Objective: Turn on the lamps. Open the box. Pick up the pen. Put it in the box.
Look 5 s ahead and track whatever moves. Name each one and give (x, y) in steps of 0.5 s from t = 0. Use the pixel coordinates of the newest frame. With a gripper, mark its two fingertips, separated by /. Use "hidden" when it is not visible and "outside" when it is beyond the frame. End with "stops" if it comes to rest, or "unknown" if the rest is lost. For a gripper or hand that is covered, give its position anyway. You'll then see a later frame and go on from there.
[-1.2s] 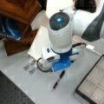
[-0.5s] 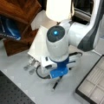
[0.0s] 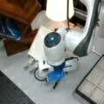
black pen: (59, 80) (59, 80) (59, 80) (59, 80) (60, 79) (61, 78) (64, 71) (69, 63) (82, 60) (92, 61) (98, 67)
gripper: (52, 76)/(66, 73) (52, 78)/(66, 75) (53, 79)/(66, 77) (54, 80)/(65, 79) (57, 80)/(61, 79) (60, 78)/(62, 77) (63, 70)/(66, 70) (67, 62)/(70, 62) (81, 57)/(84, 58) (91, 60)/(93, 61) (97, 66)/(100, 67)

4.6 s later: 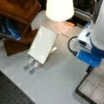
black pen: (94, 62) (99, 68) (101, 76) (102, 82) (102, 83) (102, 82) (102, 82) (102, 83) stops
gripper: (92, 61)/(95, 62) (98, 67)/(101, 68) (100, 74)/(102, 75) outside outside outside (100, 76)/outside (97, 74)/outside (96, 67)/outside (85, 57)/(102, 66) (75, 48)/(91, 57)

